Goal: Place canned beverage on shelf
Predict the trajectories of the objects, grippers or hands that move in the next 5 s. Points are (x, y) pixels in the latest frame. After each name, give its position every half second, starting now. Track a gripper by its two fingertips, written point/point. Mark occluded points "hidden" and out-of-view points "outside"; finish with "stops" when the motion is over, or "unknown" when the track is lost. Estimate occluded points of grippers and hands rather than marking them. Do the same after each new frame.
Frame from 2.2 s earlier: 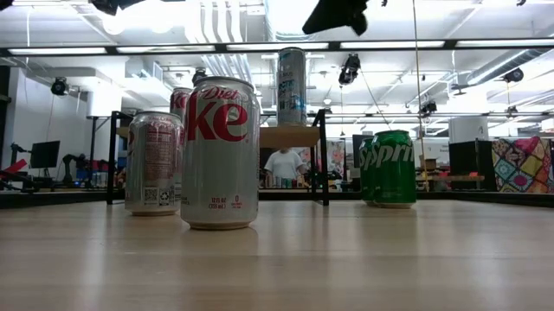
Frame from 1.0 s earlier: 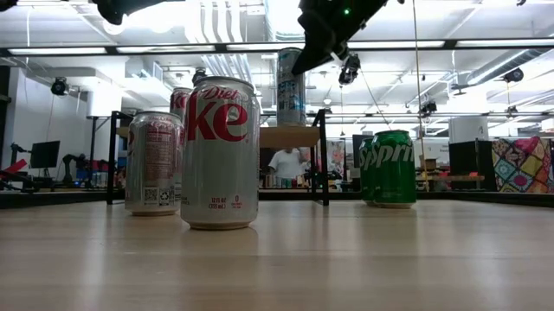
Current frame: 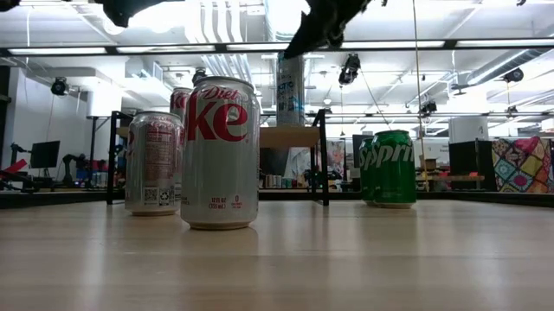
silver Diet Coke can: (154, 163) (154, 163) (154, 163) (154, 163) (154, 163) (154, 163) (154, 163) (158, 126) (175, 36) (177, 55) (180, 73)
robot's left gripper: outside outside (175, 54)/(162, 39) (176, 66)/(158, 49) (173, 94)/(158, 87) (176, 121)/(162, 126) (175, 136)/(162, 146) (174, 112)/(164, 114) (176, 22)/(179, 18) (171, 42)/(178, 41) (168, 64)/(178, 63)
robot's right gripper: (284, 55)/(284, 56) (298, 24)/(298, 24) (309, 14)/(309, 14) (310, 15)/(310, 15) (308, 21)/(308, 21) stops

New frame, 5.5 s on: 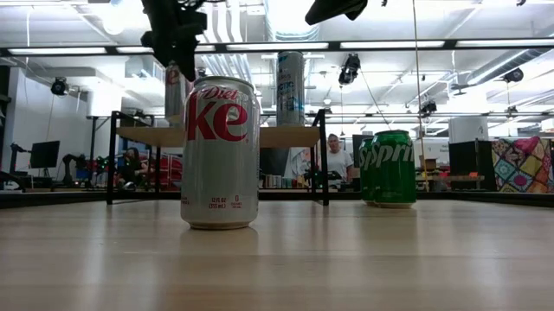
robot's left gripper: (179, 79)/(189, 79) (184, 87)/(193, 89) (185, 88)/(194, 91) (186, 88)/(196, 91) (184, 84)/(195, 88) (171, 51)/(184, 50) (165, 29)/(170, 22) (180, 36)/(180, 36) (185, 64)/(185, 64) (187, 73)/(187, 73) (179, 72)/(179, 72)
robot's right gripper: (308, 21)/(308, 21) (308, 21)/(308, 21) (308, 21)/(308, 22) (309, 22)/(308, 22) (309, 22)/(309, 22) (282, 8)/(282, 8) (260, 12)/(260, 13) (261, 14)/(261, 14) stops

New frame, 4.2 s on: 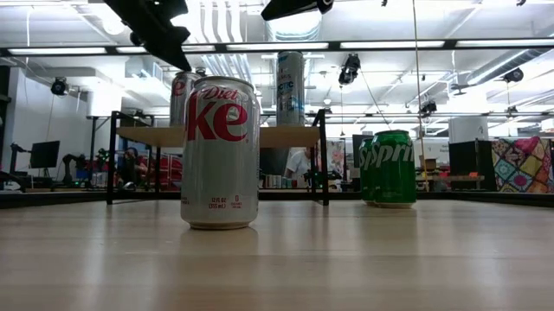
robot's left gripper: (188, 69)/(188, 69) (184, 74)/(184, 74) (177, 72)/(177, 72) (174, 45)/(174, 45) (164, 50)/(164, 50) (150, 57)/(150, 57) (148, 61)/(148, 61) (148, 58)/(148, 58) (154, 50)/(154, 50) (169, 54)/(169, 54) (178, 70)/(178, 70)
robot's right gripper: (263, 17)/(263, 18) (263, 18)/(264, 18) (263, 17)/(264, 17) (255, 8)/(256, 8) (213, 12)/(213, 12) (196, 27)/(196, 27) (192, 27)/(193, 27) (184, 44)/(184, 44) (182, 58)/(183, 58) (182, 55)/(182, 55) (182, 51)/(182, 51)

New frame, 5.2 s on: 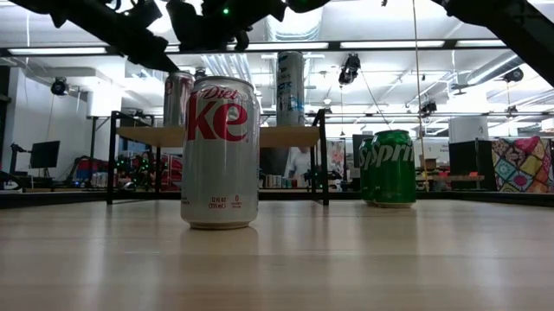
robot's left gripper: (177, 71)/(177, 71) (172, 71)/(172, 71) (165, 64)/(165, 64) (172, 52)/(172, 52) (174, 63)/(174, 63) (175, 77)/(175, 77) (185, 67)/(185, 67) (168, 64)/(168, 64) (168, 73)/(168, 73) (163, 67)/(163, 67) (150, 68)/(150, 68)
robot's right gripper: (182, 49)/(182, 49) (182, 49)/(182, 49) (179, 59)/(179, 59) (184, 49)/(185, 49) (199, 30)/(199, 30) (205, 24)/(205, 24) (207, 28)/(207, 28) (210, 32)/(210, 32) stops

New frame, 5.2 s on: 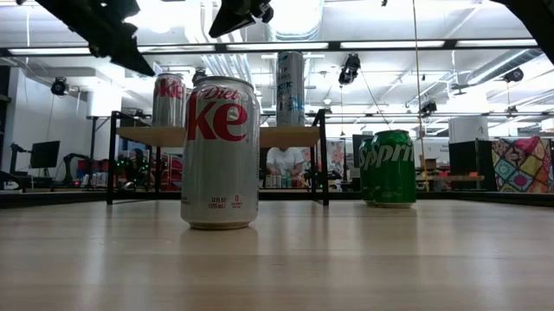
robot's left gripper: (152, 75)/(152, 75) (160, 87)/(160, 87) (152, 83)/(152, 83) (168, 78)/(168, 78) (170, 88)/(170, 88) (169, 89)/(169, 89) (167, 88)/(167, 88) (169, 76)/(169, 76) (167, 69)/(167, 69) (166, 69)/(166, 69) (163, 53)/(163, 53)

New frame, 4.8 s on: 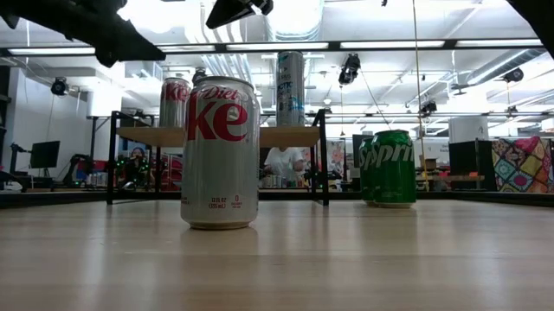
robot's right gripper: (210, 26)/(210, 26) (208, 21)/(208, 21) (207, 4)/(208, 4) (234, 24)/(234, 24) (254, 12)/(254, 13) outside/(245, 6) outside/(238, 16) outside/(233, 28) (224, 10)/(235, 49) (256, 32)/(263, 68) (239, 28)/(249, 66)

